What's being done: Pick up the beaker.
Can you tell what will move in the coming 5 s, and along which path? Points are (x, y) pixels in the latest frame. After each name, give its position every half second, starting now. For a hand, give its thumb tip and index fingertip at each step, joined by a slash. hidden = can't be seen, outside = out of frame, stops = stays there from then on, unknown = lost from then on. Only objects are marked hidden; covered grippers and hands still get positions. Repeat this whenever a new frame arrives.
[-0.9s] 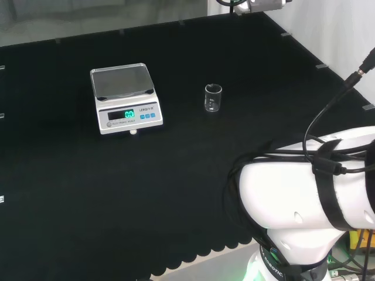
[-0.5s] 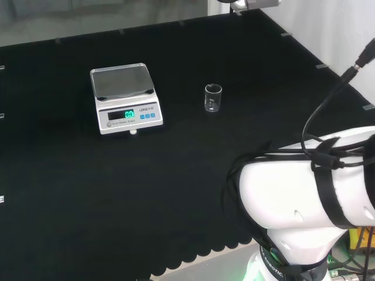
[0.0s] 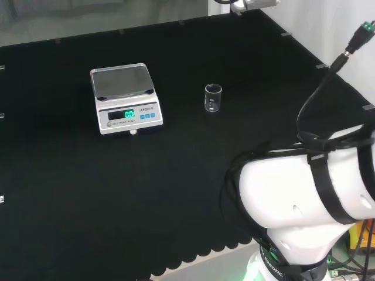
small clear glass beaker: (213, 98) (213, 98) (213, 98) (213, 98) (213, 98) (213, 98) (213, 98) (213, 98) (214, 97) (213, 95) (206, 89)
white and black robot hand: (233, 8)/(190, 0) (229, 30)/(184, 22) (225, 53)/(179, 43) (223, 59)/(180, 51) (225, 71)/(186, 66) (225, 83)/(190, 81) (225, 92)/(192, 93) (224, 101)/(195, 105) (224, 96)/(198, 99) (222, 93)/(198, 94) (216, 90)/(191, 87)

